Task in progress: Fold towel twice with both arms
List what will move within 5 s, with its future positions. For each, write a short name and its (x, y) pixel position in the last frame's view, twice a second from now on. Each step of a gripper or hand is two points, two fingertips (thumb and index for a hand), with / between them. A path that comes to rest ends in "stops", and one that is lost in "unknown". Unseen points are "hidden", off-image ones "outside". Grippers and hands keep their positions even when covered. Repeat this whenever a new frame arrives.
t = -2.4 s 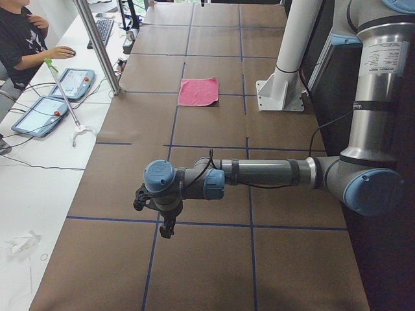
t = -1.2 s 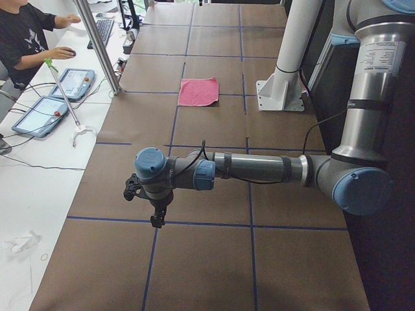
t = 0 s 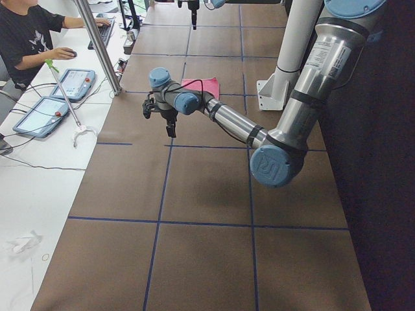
robot's left gripper: (175, 136)/(175, 121) (191, 109)/(187, 97) (206, 99)/(197, 89) (213, 95)/(203, 88) (216, 98)/(206, 90) (222, 101)/(212, 93) (222, 104)/(213, 96) (222, 106)/(213, 99) (221, 107)/(213, 99) stops
robot's right gripper: (194, 31)/(194, 25) (196, 45)/(199, 38) (203, 54)/(207, 48) (208, 63)/(213, 56) (206, 69)/(213, 62) (209, 74)/(215, 67) (209, 78)/(216, 71) stops

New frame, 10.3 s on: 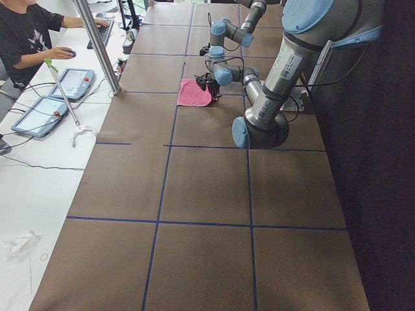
robot's left gripper: (213, 101)/(213, 101) (212, 98)/(212, 98) (218, 94)/(218, 94) (222, 95)/(222, 94) (223, 94)/(223, 94) (221, 94)/(221, 93) (218, 94)/(218, 94) (214, 95)/(214, 95) stops
robot's right gripper: (214, 79)/(214, 79) (213, 76)/(213, 76) (217, 74)/(218, 74) (223, 72)/(223, 72) (221, 71)/(221, 71) (220, 73)/(220, 72) (219, 72)/(219, 72) (218, 72)/(218, 72) (215, 73)/(215, 73) (213, 74)/(213, 74) (207, 77)/(208, 77)

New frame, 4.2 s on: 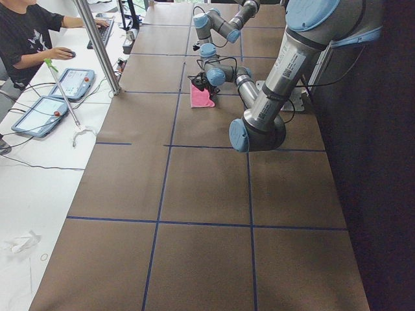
hand on the right: (101, 26)/(109, 25) (101, 26)/(109, 25) (101, 26)/(109, 25) (101, 26)/(109, 25) (101, 25)/(108, 24) (100, 25)/(107, 23) (100, 25)/(107, 23) (100, 25)/(107, 24) (99, 26)/(107, 25) (96, 28)/(104, 27) (91, 32)/(97, 32)
robot's left gripper: (212, 97)/(211, 97) (213, 95)/(212, 95) (210, 95)/(209, 95) (205, 97)/(204, 97) (202, 99)/(201, 99) (198, 100)/(198, 100) (198, 100)/(198, 100) (201, 103)/(192, 97) (198, 104)/(187, 94) (201, 103)/(193, 91) (208, 108)/(203, 96)
robot's right gripper: (214, 73)/(214, 73) (211, 75)/(211, 75) (205, 76)/(205, 76) (202, 75)/(202, 75) (198, 77)/(199, 77) (195, 75)/(195, 75) (195, 76)/(195, 75) (187, 73)/(196, 70) (178, 62)/(191, 59) (181, 54)/(192, 50) (185, 50)/(194, 45)

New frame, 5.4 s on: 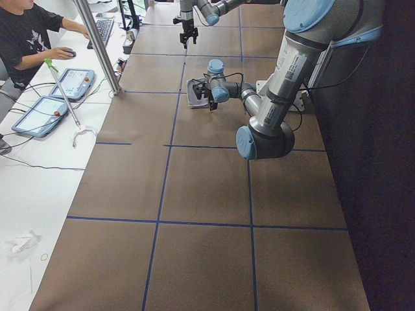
pink and grey towel: (198, 93) (198, 93) (198, 93) (198, 93) (198, 92) (198, 91) (197, 89) (195, 85) stops
hand on the left: (65, 50)/(73, 51) (65, 50)/(74, 51) (65, 50)/(74, 52) (65, 50)/(75, 52) (65, 50)/(74, 52) (65, 50)/(74, 52) (65, 50)/(74, 52) (65, 50)/(74, 52) (45, 36)/(48, 36) (23, 22)/(20, 19) (10, 17)/(5, 13)
hand on the right: (85, 35)/(90, 39) (85, 35)/(90, 38) (85, 34)/(90, 37) (85, 34)/(90, 37) (85, 34)/(90, 37) (85, 34)/(90, 36) (85, 34)/(90, 36) (84, 32)/(90, 34) (72, 31)/(79, 34) (59, 31)/(66, 34) (52, 36)/(59, 38)
robot's left gripper: (211, 110)/(206, 99) (211, 108)/(206, 98) (209, 106)/(207, 101) (208, 106)/(206, 102) (206, 101)/(206, 101) (206, 93)/(205, 92) (201, 84)/(201, 84) (196, 76)/(196, 76) (195, 72)/(195, 72) (194, 73)/(194, 73) (191, 69)/(197, 63)
robot's right gripper: (186, 49)/(194, 45) (186, 49)/(194, 45) (186, 49)/(194, 44) (186, 49)/(194, 44) (185, 48)/(194, 44) (185, 47)/(193, 43) (183, 43)/(192, 39) (184, 38)/(192, 35) (186, 33)/(194, 29) (187, 31)/(195, 28) (186, 28)/(194, 25)

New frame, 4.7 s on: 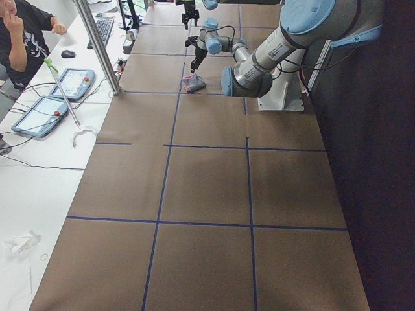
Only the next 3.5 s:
reacher stick with green handle: (68, 104) (68, 104) (68, 104) (68, 104) (68, 104) (68, 104) (63, 98) (58, 91)
hand on the left: (13, 16)/(7, 11) (9, 19)/(4, 14) (4, 22)/(1, 17) (7, 21)/(2, 17) (19, 28)/(16, 27) (46, 57)/(52, 65) (43, 56)/(50, 63) (39, 53)/(45, 58)
hand on the right: (53, 31)/(61, 34) (52, 39)/(57, 42) (50, 47)/(53, 51) (50, 50)/(52, 54) (50, 50)/(52, 54) (51, 50)/(53, 53) (50, 49)/(52, 53) (48, 48)/(50, 52)
robot's left gripper: (192, 73)/(195, 70) (189, 70)/(196, 63) (178, 88)/(185, 77) (159, 123)/(167, 109) (147, 163)/(155, 145) (146, 203)/(154, 182) (159, 234)/(166, 211) (167, 240)/(173, 217)
robot's right gripper: (187, 30)/(195, 27) (185, 26)/(193, 23) (183, 18)/(189, 16) (184, 8)/(188, 5) (190, 3)/outside (199, 4)/outside (206, 5)/outside (206, 5)/outside

